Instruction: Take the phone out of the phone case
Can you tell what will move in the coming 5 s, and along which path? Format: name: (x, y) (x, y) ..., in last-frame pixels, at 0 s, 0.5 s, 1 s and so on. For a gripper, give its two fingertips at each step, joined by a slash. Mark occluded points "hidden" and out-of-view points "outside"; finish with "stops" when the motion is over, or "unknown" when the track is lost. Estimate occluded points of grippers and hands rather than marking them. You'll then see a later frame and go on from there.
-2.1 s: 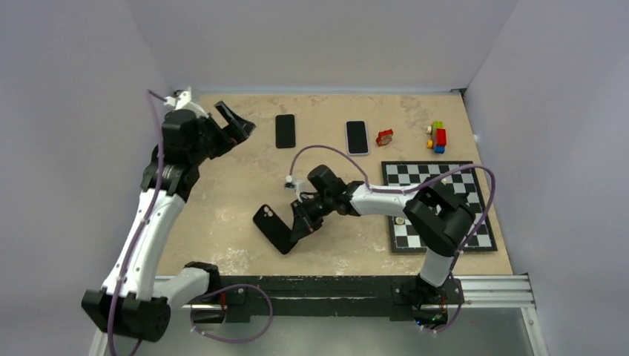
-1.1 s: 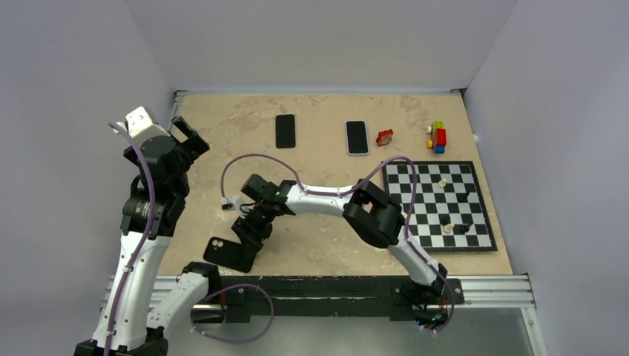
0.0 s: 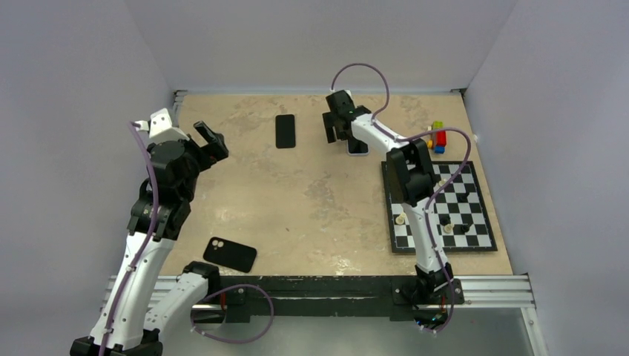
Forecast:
black smartphone: (357, 138) (357, 138) (357, 138) (357, 145) (356, 165) (353, 176) (348, 173) (334, 173) (325, 175) stops
lavender phone case: (357, 138) (357, 138) (357, 138) (357, 146) (356, 165) (353, 176) (348, 173) (334, 173) (324, 175) stops
robot's left gripper: (190, 148)/(220, 135) (191, 148)/(222, 135) (194, 147)/(224, 135) (195, 147)/(224, 135) (197, 147)/(226, 135) (214, 153)/(242, 141) (262, 194)/(279, 177) (290, 184)/(301, 174) (298, 186)/(316, 184) (305, 182)/(316, 184) (317, 180)/(319, 180)
robot's right gripper: (337, 139)/(361, 134) (345, 140)/(369, 133) (345, 142)/(369, 138) (347, 143)/(364, 141) (345, 175)/(368, 172) (345, 173)/(364, 171) (342, 177)/(360, 174) (322, 174)/(337, 170) (320, 169)/(334, 176) stops

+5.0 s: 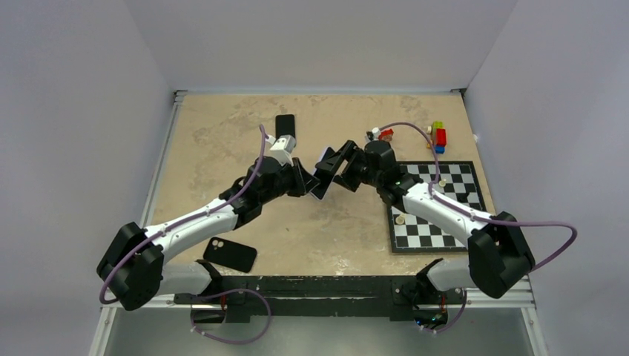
lavender phone case: (322, 174) (322, 168) (328, 173) (330, 171) (328, 170) (329, 167) (333, 167) (335, 170) (335, 174) (332, 182) (332, 166)
robot's left gripper: (317, 180)/(319, 180) (312, 175)/(314, 175) (320, 180)/(320, 180) (320, 178)/(320, 178) (319, 178)/(319, 178) (301, 175)/(310, 180) (300, 184)/(306, 190) (312, 189)/(314, 196) (315, 193)/(316, 194) (312, 205)/(311, 207) (317, 191)/(315, 194)
robot's right gripper: (318, 167)/(331, 178) (342, 154)/(357, 150) (340, 168)/(341, 162) (337, 162)/(336, 160) (330, 161)/(330, 161) (333, 156)/(333, 156) (337, 157)/(336, 156) (338, 161)/(337, 160) (339, 165)/(338, 163) (332, 173)/(331, 172) (324, 152)/(322, 153)

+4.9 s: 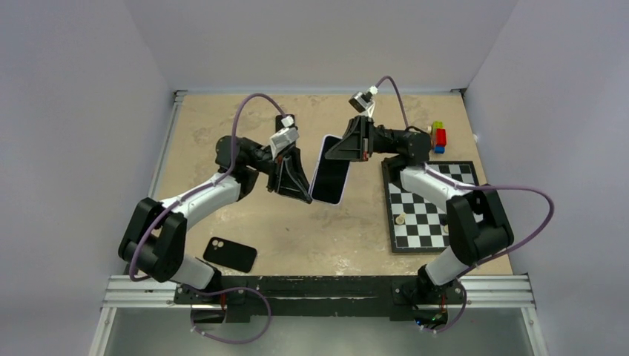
black smartphone: (331, 169) (334, 138) (332, 126) (325, 125) (323, 125) (324, 124) (328, 121) (332, 121) (326, 133) (328, 140) (329, 141)
lavender phone case: (331, 169) (334, 138) (332, 126) (325, 125) (323, 125) (324, 124) (328, 121) (332, 121) (326, 133) (328, 140) (329, 141)
robot's left gripper: (315, 195)/(313, 198) (314, 159)/(315, 161) (297, 161)/(311, 167) (317, 151)/(321, 157) (321, 153)/(323, 156) (323, 155)/(324, 156) (324, 147)/(326, 151) (326, 146)/(327, 148) (307, 167)/(312, 175) (306, 174)/(307, 178) (302, 166)/(305, 168)
robot's right gripper: (324, 157)/(323, 157) (330, 121)/(328, 121) (331, 107)/(330, 108) (325, 106)/(324, 107) (323, 106)/(323, 107) (324, 105)/(323, 107) (328, 103)/(327, 105) (335, 101)/(332, 104) (322, 115)/(321, 116) (322, 123)/(321, 123) (323, 125)/(322, 125)

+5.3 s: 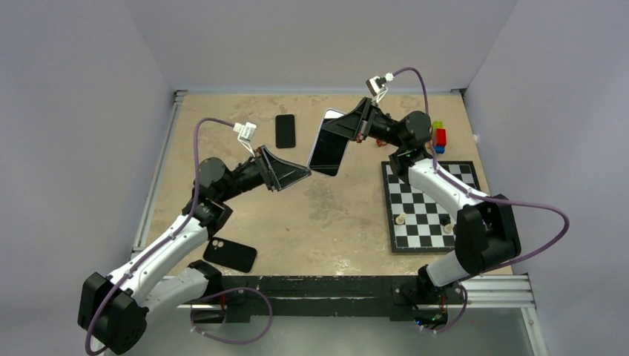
black smartphone: (329, 143) (329, 143) (331, 143) (332, 147) (329, 148) (306, 133) (299, 133) (300, 129) (299, 127) (303, 133) (307, 140)
lavender phone case: (329, 143) (329, 143) (331, 143) (332, 147) (329, 148) (306, 133) (299, 133) (300, 129) (299, 127) (300, 117) (312, 111)
robot's left gripper: (307, 168)/(310, 170) (306, 165)/(308, 166) (312, 163)/(314, 164) (323, 171)/(323, 171) (326, 170)/(326, 170) (308, 156)/(309, 156) (304, 152)/(304, 151) (306, 148)/(306, 147) (306, 146)/(306, 146) (307, 151)/(307, 151) (314, 160)/(314, 159)
robot's right gripper: (323, 125)/(322, 125) (322, 126)/(322, 126) (323, 124)/(323, 124) (322, 133)/(321, 132) (318, 133)/(318, 133) (337, 143)/(339, 145) (319, 157)/(318, 159) (314, 151)/(312, 153) (308, 147)/(307, 148) (314, 143)/(314, 144) (317, 109)/(317, 111)

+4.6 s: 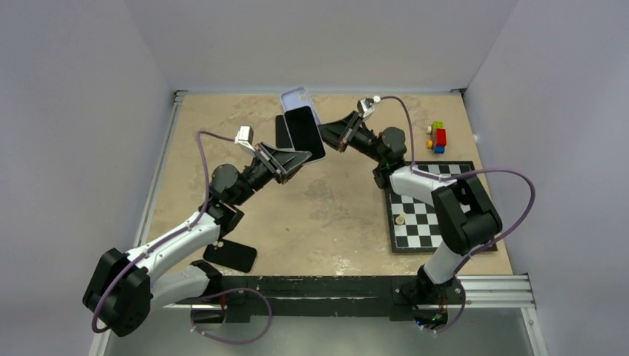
black smartphone: (305, 135) (308, 142) (286, 151) (267, 137) (266, 129) (270, 129) (268, 133) stops
lavender phone case: (301, 114) (316, 109) (366, 115) (368, 138) (366, 143) (361, 145) (359, 146) (345, 155) (277, 198) (237, 241) (230, 244)
robot's left gripper: (310, 154)/(310, 153) (312, 162)/(312, 161) (291, 173)/(292, 172) (267, 143)/(268, 143) (264, 141)/(265, 141) (270, 139)/(271, 139) (262, 146)/(278, 138) (241, 147)/(264, 136) (193, 115)/(221, 100) (178, 144)/(208, 130) (175, 143)/(206, 129)
robot's right gripper: (313, 128)/(313, 129) (323, 119)/(324, 121) (377, 133)/(380, 133) (374, 157)/(377, 157) (375, 160)/(377, 160) (371, 161)/(373, 161) (368, 162)/(371, 162) (362, 166)/(364, 166) (284, 203)/(286, 202) (251, 240)/(252, 239) (246, 243)/(248, 242)

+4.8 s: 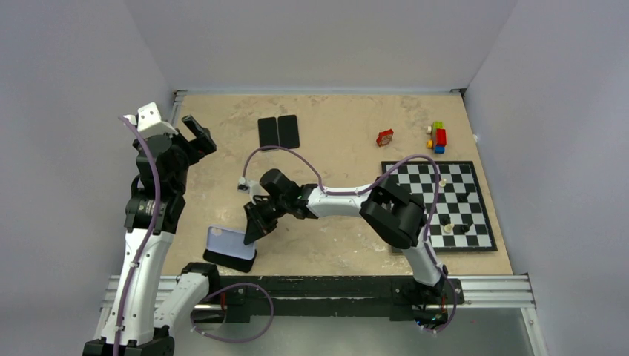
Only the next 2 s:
robot's right gripper: (246, 242)/(247, 241) (244, 246)/(246, 245) (240, 257)/(251, 246) (264, 212)/(287, 195) (360, 154)/(396, 151)

